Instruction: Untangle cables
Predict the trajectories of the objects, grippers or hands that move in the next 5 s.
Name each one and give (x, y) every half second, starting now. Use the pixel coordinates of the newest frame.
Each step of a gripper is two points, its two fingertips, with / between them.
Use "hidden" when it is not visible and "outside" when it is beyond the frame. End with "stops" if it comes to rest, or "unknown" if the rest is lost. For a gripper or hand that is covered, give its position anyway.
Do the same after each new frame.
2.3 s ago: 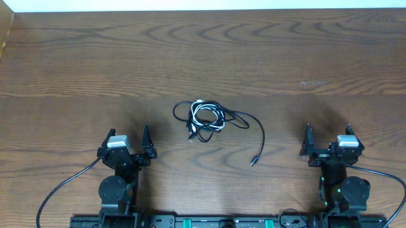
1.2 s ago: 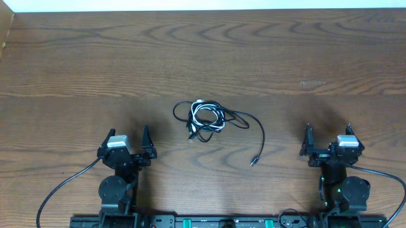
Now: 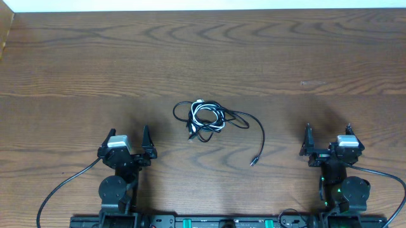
robot's left gripper: (115, 131)/(146, 129) (115, 131)/(146, 129) (115, 131)/(146, 129) (118, 134)/(149, 133) (116, 132)/(147, 130) (116, 124)/(148, 122) (131, 110)/(161, 110) (156, 99)/(184, 103) (160, 98)/(187, 101) (167, 96)/(194, 100) (170, 105)/(195, 109)

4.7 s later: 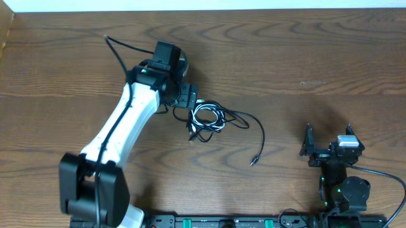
black cable: (218, 122) (218, 122) (218, 122) (218, 122) (217, 123) (218, 120) (222, 98) (219, 90) (215, 90) (218, 95) (232, 111)
white cable: (207, 116) (207, 116) (207, 116) (207, 116) (207, 116) (207, 113) (207, 89) (203, 81) (205, 84) (210, 90) (223, 104)
robot's left gripper: (168, 96)/(194, 100) (170, 106)/(195, 110) (184, 106)/(208, 113) (184, 109)/(204, 115) (184, 116)/(201, 121) (193, 117)/(194, 117) (191, 81)/(192, 82) (182, 76)/(184, 77) (184, 72)/(185, 73) (186, 74)/(187, 76) (207, 87)/(208, 89)
robot's right gripper: (308, 127)/(344, 127) (308, 127)/(344, 127) (308, 127)/(344, 127) (308, 127)/(344, 127) (308, 127)/(344, 127) (308, 127)/(344, 127) (308, 127)/(344, 127) (308, 127)/(345, 127) (310, 122)/(347, 120) (304, 128)/(342, 119) (287, 129)/(321, 102)

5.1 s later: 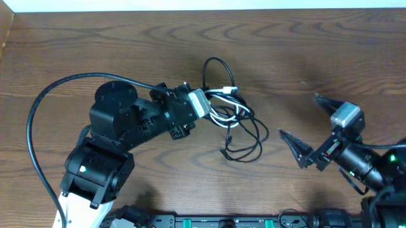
black cable: (236, 116) (245, 131) (248, 142) (247, 146) (245, 139) (243, 137) (241, 134) (234, 122) (223, 108) (233, 120) (240, 129)
white cable: (226, 108) (235, 121) (241, 130) (242, 132) (241, 125) (241, 122) (241, 119) (230, 110) (214, 101) (226, 111) (233, 118)
robot's left gripper: (211, 91)/(212, 93) (227, 102)/(227, 105) (234, 112)/(235, 114) (237, 110)/(238, 113) (240, 103)/(240, 105) (241, 102)/(241, 105) (239, 101)/(240, 103) (229, 98)/(230, 101) (200, 85)/(201, 87) (215, 95)/(216, 97) (225, 104)/(226, 106)
robot's right gripper: (281, 131)/(311, 100) (272, 146)/(291, 105) (270, 139)/(280, 110) (259, 143)/(266, 113) (254, 151)/(259, 119) (254, 133)/(255, 130) (254, 127)/(254, 127) (256, 118)/(256, 118) (260, 115)/(260, 115) (256, 132)/(265, 110) (255, 123)/(259, 112)

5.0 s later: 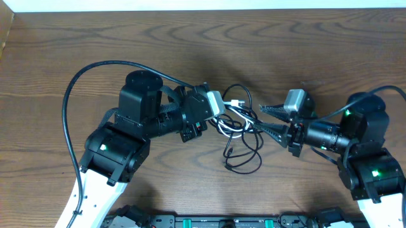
black cable: (240, 129) (235, 123) (224, 116) (238, 126) (235, 123) (233, 112) (229, 106) (230, 114) (241, 125) (247, 132) (248, 128)
white cable: (233, 118) (229, 113) (219, 107) (231, 115) (228, 111) (221, 103) (218, 101) (222, 105) (233, 114) (239, 118) (240, 113)
robot's left gripper: (225, 104)/(225, 106) (219, 98)/(220, 100) (209, 92)/(210, 94) (225, 103)/(225, 105) (214, 93)/(215, 95) (203, 85)/(204, 87) (202, 85)/(203, 86) (209, 87)/(210, 88) (225, 99)/(226, 101) (233, 103)/(233, 105) (230, 99)/(231, 100)
robot's right gripper: (256, 123)/(260, 111) (255, 118)/(256, 117) (253, 124)/(258, 112) (254, 117)/(255, 115) (256, 113)/(256, 113) (266, 103)/(266, 103) (278, 100)/(280, 99) (263, 112)/(280, 99) (255, 126)/(262, 112) (256, 120)/(256, 120) (259, 113)/(259, 113)

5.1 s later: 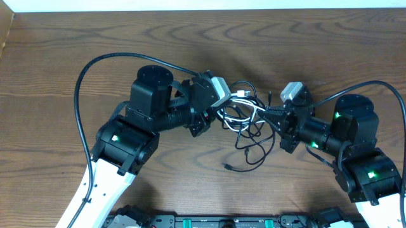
black cable: (249, 127) (247, 120) (244, 117) (233, 113) (229, 112) (237, 117) (241, 120) (244, 123) (248, 121) (253, 118) (259, 116)
white cable: (240, 111) (237, 104) (238, 102) (224, 100) (217, 101) (226, 108) (229, 113) (232, 117) (235, 115) (239, 107) (244, 103)
robot's left gripper: (229, 97)/(230, 98) (220, 89)/(221, 90) (217, 88)/(218, 90) (211, 85)/(212, 86) (210, 84)/(211, 85) (222, 93)/(223, 95) (225, 96)/(226, 97) (232, 103)/(232, 105) (234, 105)/(235, 107) (224, 94)/(236, 118) (224, 94)/(236, 119)
robot's right gripper: (261, 111)/(261, 111) (269, 106)/(269, 106) (276, 104)/(276, 104) (290, 101)/(302, 101) (278, 103)/(304, 101) (261, 114)/(285, 102) (245, 117)/(262, 99) (243, 116)/(254, 100) (247, 109)/(248, 108) (255, 101)/(256, 100) (260, 104)/(260, 103)

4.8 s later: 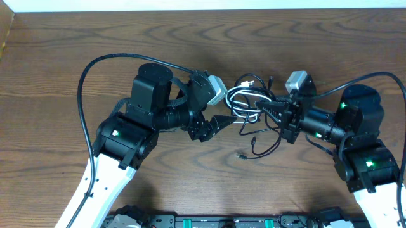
black cable: (258, 116) (260, 116) (257, 122) (257, 124) (250, 115) (248, 112) (245, 107) (242, 104) (240, 100) (240, 104) (240, 112)
white cable: (244, 103) (245, 104) (240, 112) (236, 112) (237, 108) (236, 106) (233, 101) (229, 97) (228, 93) (225, 96) (222, 103)
robot's left gripper: (224, 94)/(236, 119) (224, 94)/(236, 119) (227, 93)/(239, 119) (235, 106)/(236, 108) (232, 102)/(233, 104) (229, 99)/(230, 101) (227, 97)/(228, 99) (220, 91)/(222, 93) (218, 89)/(219, 91) (221, 91)/(222, 93) (227, 105)/(228, 106)
robot's right gripper: (259, 103)/(259, 102) (261, 105)/(261, 104) (258, 110)/(258, 110) (257, 113)/(257, 113) (252, 116)/(256, 106) (254, 113)/(260, 105) (259, 112)/(265, 105) (259, 113)/(266, 106) (258, 113)/(265, 105) (252, 110)/(261, 102) (267, 106)/(276, 104)

